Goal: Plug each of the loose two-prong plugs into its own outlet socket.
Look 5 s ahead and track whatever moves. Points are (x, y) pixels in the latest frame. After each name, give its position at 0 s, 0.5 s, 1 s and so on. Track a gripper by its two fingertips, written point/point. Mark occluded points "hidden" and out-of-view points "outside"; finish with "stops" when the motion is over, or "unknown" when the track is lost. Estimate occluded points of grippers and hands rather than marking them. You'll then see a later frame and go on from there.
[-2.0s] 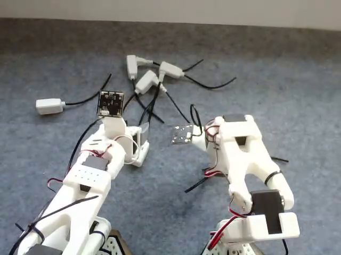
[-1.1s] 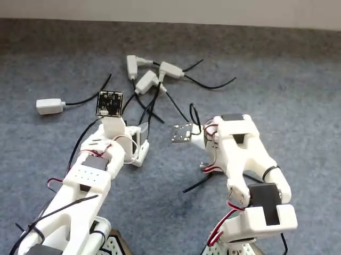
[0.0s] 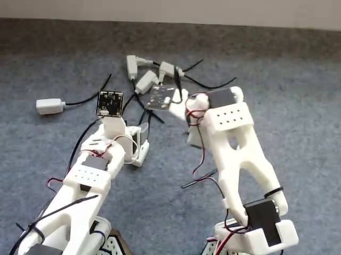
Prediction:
white two-prong plug with black cord: (208, 146) (190, 151) (193, 141) (196, 130) (197, 120) (183, 108) (182, 107) (167, 123) (144, 135) (139, 139) (138, 141)
left gripper: (127, 127)/(148, 123) (125, 125)/(145, 120) (124, 112)/(144, 107) (126, 100)/(146, 96) (141, 90)/(159, 93) (142, 91)/(168, 87) (122, 88)/(149, 76) (39, 102)/(55, 86) (18, 131)/(28, 115) (13, 139)/(21, 123) (13, 140)/(20, 124)
right gripper: (204, 151)/(212, 141) (186, 156)/(193, 147) (189, 145)/(197, 136) (192, 135)/(200, 126) (192, 125)/(201, 116) (179, 113)/(188, 104) (177, 112)/(186, 103) (164, 128)/(171, 118) (141, 140)/(147, 130) (137, 145)/(142, 135) (135, 147)/(141, 137)

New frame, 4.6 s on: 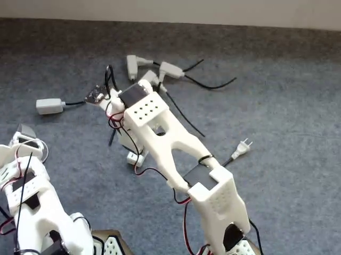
white two-prong plug with black cord: (140, 140) (138, 142) (136, 144) (135, 145) (136, 142) (139, 140) (140, 141) (141, 143) (141, 145) (142, 146) (143, 148)
right gripper: (137, 145)/(142, 135) (135, 147)/(140, 137) (133, 149)/(139, 139) (132, 150)/(137, 140) (134, 147)/(139, 137) (136, 145)/(142, 135) (137, 147)/(143, 137) (138, 148)/(144, 138) (139, 150)/(144, 140) (139, 151)/(144, 141) (140, 152)/(145, 142)

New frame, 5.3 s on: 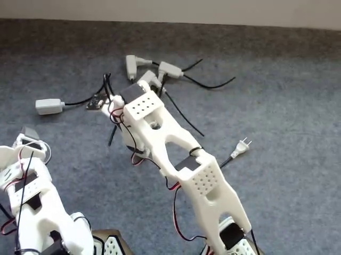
white outlet socket with black cord: (142, 149) (145, 138) (146, 137) (145, 138) (144, 138) (136, 126) hidden hidden (189, 97) hidden (189, 97)
white two-prong plug with black cord: (141, 147) (147, 132) (151, 127) (153, 127) (152, 129) (148, 120) (184, 96) (198, 95) (180, 101) (176, 103) (176, 103)
left gripper: (15, 142)/(23, 126) (15, 142)/(23, 126) (15, 142)/(23, 126) (15, 142)/(23, 126) (15, 142)/(23, 126) (15, 142)/(23, 126) (15, 142)/(23, 126) (15, 141)/(23, 126) (15, 142)/(23, 126) (15, 142)/(23, 126) (28, 135)/(40, 121)
right gripper: (139, 152)/(144, 142) (143, 134)/(152, 129) (147, 125)/(156, 128) (149, 123)/(157, 132) (149, 124)/(157, 133) (144, 116)/(153, 123) (179, 96)/(190, 97) (195, 96)/(208, 91) (187, 98)/(207, 89) (172, 72)/(195, 57) (271, 34)/(316, 23)

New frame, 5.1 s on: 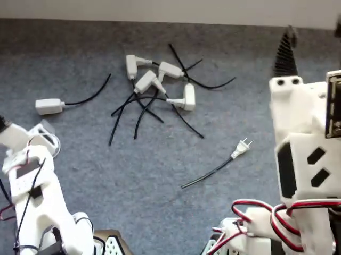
left gripper: (30, 134)/(44, 120) (12, 112)/(28, 100) (18, 113)/(37, 101) (30, 98)/(52, 82) (34, 107)/(54, 91) (35, 113)/(50, 97) (37, 115)/(47, 100) (39, 110)/(44, 98) (25, 83)/(31, 70) (11, 56)/(17, 41) (0, 42)/(5, 28)
right gripper: (290, 26)/(340, 16) (280, 95)/(292, 93) (268, 121)/(272, 121) (257, 132)/(261, 132) (248, 139)/(252, 138) (247, 140)/(251, 139) (247, 140)/(251, 139) (247, 140)/(252, 139) (249, 140)/(254, 139) (251, 140)/(255, 139) (256, 141)/(261, 140)

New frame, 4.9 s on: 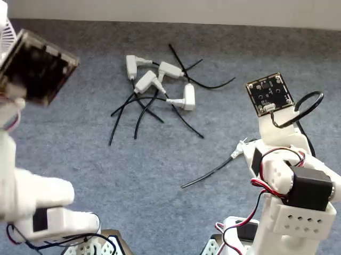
white outlet socket with black cord: hidden hidden hidden hidden hidden (136, 141) (136, 141) (136, 141) (137, 142) (140, 145) (149, 155)
left gripper: (0, 35)/(7, 19) (18, 73)/(20, 66) (94, 104)/(106, 108) (109, 123)/(123, 132) (108, 111)/(126, 126) (108, 100)/(129, 119) (117, 116)/(138, 136) (136, 142)/(157, 161) (116, 101)/(136, 123) (112, 118)/(133, 140) (125, 125)/(144, 140)
right gripper: (252, 140)/(257, 139) (269, 146)/(274, 145) (279, 149)/(284, 148) (280, 150)/(285, 149) (278, 152)/(283, 151) (277, 154)/(282, 153) (277, 154)/(281, 153) (277, 154)/(281, 153) (283, 158)/(288, 157) stops

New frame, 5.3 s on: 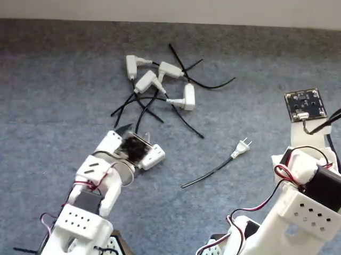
white two-prong plug with black cord: (241, 149) (241, 149) (241, 149) (241, 149) (241, 149) (236, 150) (231, 152) (228, 152) (227, 152) (225, 150) (222, 148)
left gripper: (132, 124)/(149, 133) (118, 121)/(135, 126) (103, 118)/(121, 120) stops
right gripper: (285, 157)/(293, 157) (261, 152)/(282, 152) (237, 147)/(270, 148) (230, 143)/(258, 149) (229, 147)/(255, 152) (229, 147)/(250, 153) (228, 148)/(247, 154) (222, 151)/(245, 155) (213, 152)/(239, 154) (214, 150)/(234, 152) (216, 148)/(229, 150)

